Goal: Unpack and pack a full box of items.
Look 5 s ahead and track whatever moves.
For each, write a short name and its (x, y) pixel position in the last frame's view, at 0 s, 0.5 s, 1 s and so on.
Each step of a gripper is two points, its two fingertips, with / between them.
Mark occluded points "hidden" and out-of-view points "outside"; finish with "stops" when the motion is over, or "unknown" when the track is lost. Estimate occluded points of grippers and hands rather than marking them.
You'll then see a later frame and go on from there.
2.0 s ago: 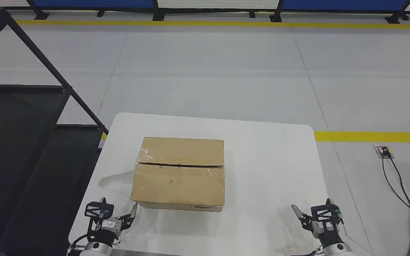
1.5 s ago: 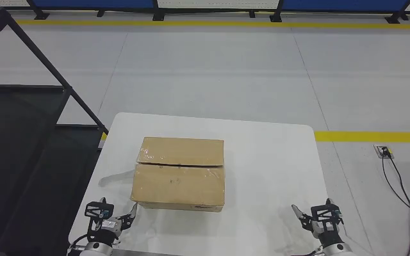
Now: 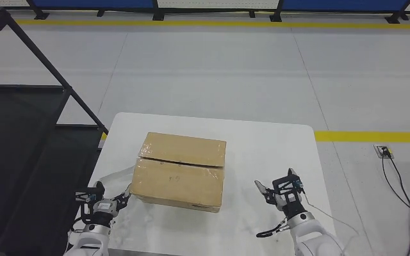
robot's left gripper: (96, 183)/(135, 185) (98, 186)/(137, 188) (94, 185)/(132, 184) (95, 186)/(130, 185) (100, 185)/(135, 186) (97, 175)/(133, 179) (110, 185)/(138, 210) (120, 197)/(148, 227) stops
robot's right gripper: (253, 183)/(291, 170) (236, 184)/(265, 165) (230, 174)/(251, 161) (221, 173)/(231, 163) (224, 183)/(224, 167) (223, 226)/(218, 192) (216, 250)/(215, 212) (211, 192)/(211, 183) (215, 167)/(214, 172) (221, 153)/(216, 174) (227, 119)/(217, 142)

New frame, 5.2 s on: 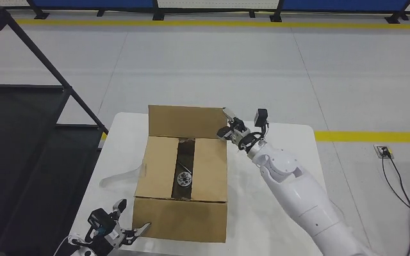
robot's left gripper: (122, 198)/(151, 226) (123, 201)/(153, 228) (128, 202)/(156, 230) (88, 191)/(123, 205) (81, 190)/(119, 194) (103, 182)/(141, 190) (111, 178)/(148, 186) (96, 183)/(135, 190) (100, 191)/(143, 208) (111, 183)/(153, 197) (93, 181)/(137, 188)
robot's right gripper: (225, 107)/(221, 131) (216, 104)/(220, 126) (213, 108)/(219, 129) (208, 103)/(206, 121) (199, 111)/(202, 129) (173, 143)/(184, 157) (169, 146)/(185, 159) (165, 145)/(178, 159) (158, 130)/(166, 149) (145, 130)/(153, 145) (153, 127)/(162, 141)

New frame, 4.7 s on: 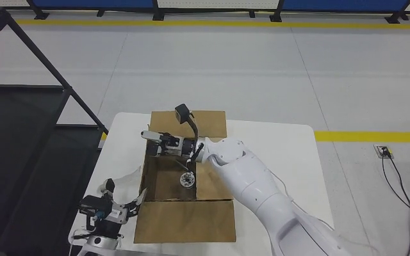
robot's left gripper: (106, 179)/(149, 190) (84, 184)/(128, 188) (84, 188)/(126, 191) (89, 188)/(130, 192) (85, 193)/(128, 201) (99, 201)/(139, 217) (110, 191)/(148, 204) (101, 188)/(140, 197) (68, 197)/(117, 210) (113, 175)/(157, 200) (142, 156)/(180, 180)
robot's right gripper: (144, 132)/(150, 147) (163, 126)/(174, 140) (182, 129)/(185, 140) (190, 135)/(188, 142) (192, 137)/(189, 143) (196, 138)/(191, 144) (201, 140)/(195, 145) (205, 140)/(198, 145) (216, 140)/(206, 144) (237, 148)/(222, 148) (248, 157)/(235, 155)

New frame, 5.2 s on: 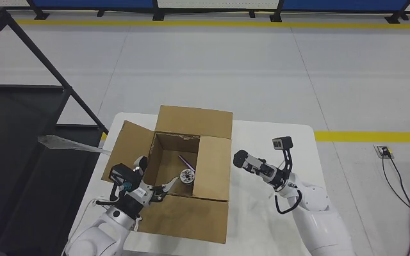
robot's left gripper: (142, 156)/(180, 180) (172, 161)/(201, 170) (191, 171)/(215, 175) (200, 165)/(222, 172) (221, 160)/(247, 176) (240, 165)/(269, 182) (245, 172)/(275, 187) (223, 149)/(253, 164) (123, 140)/(140, 143) (103, 150)/(118, 151) (103, 150)/(118, 151)
robot's right gripper: (248, 157)/(235, 155) (269, 148)/(250, 146) (279, 148)/(259, 145) (280, 146)/(260, 144) (313, 149)/(283, 140) (358, 171)/(320, 154) (338, 165)/(308, 156) (313, 147)/(286, 142) (218, 146)/(227, 141) (206, 153)/(220, 144) (191, 172)/(218, 150)

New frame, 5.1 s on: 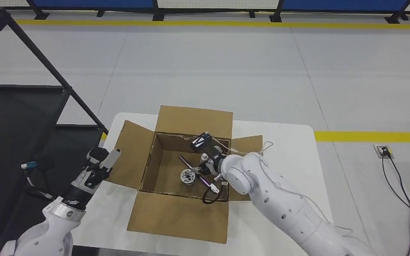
small white bottle: (205, 162) (202, 161) (226, 147) (278, 146) (300, 155) (297, 159) stops
round metal part: (188, 177) (188, 177) (188, 177) (188, 177) (188, 177) (188, 177) (188, 177) (188, 177) (188, 177) (187, 174) (184, 164)
robot's left gripper: (103, 150)/(118, 151) (103, 150)/(118, 151) (103, 150)/(118, 151) (103, 150)/(118, 151) (103, 150)/(118, 151) (103, 150)/(118, 151) (103, 150)/(118, 151) (88, 154)/(101, 152) stops
robot's right gripper: (191, 171)/(218, 150) (196, 164)/(205, 157) (201, 144)/(207, 140) (291, 135)/(299, 136) (299, 154)/(305, 156) (291, 155)/(305, 158) (271, 135)/(307, 136) (178, 172)/(206, 145) (172, 186)/(197, 164) (180, 181)/(193, 170) (171, 167)/(182, 159)

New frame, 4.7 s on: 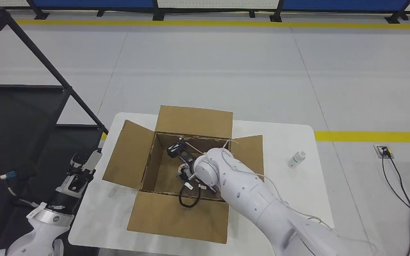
round metal part: (186, 172) (183, 158) (244, 151) (289, 178) (298, 189) (299, 191) hidden (299, 191) stops
robot's left gripper: (86, 155)/(99, 152) (86, 155)/(99, 152) (86, 155)/(99, 152) (86, 155)/(99, 152) (86, 155)/(99, 152) (86, 155)/(99, 152) (86, 155)/(99, 152) (68, 159)/(77, 154) stops
robot's right gripper: (178, 175)/(188, 167) (170, 163)/(180, 154) (232, 145)/(247, 140) (283, 176)/(297, 177) (293, 187)/(307, 190) (287, 183)/(314, 192) (253, 152)/(296, 145) (174, 171)/(198, 150) (189, 175)/(201, 166) (192, 177)/(202, 170) (190, 178)/(199, 171)

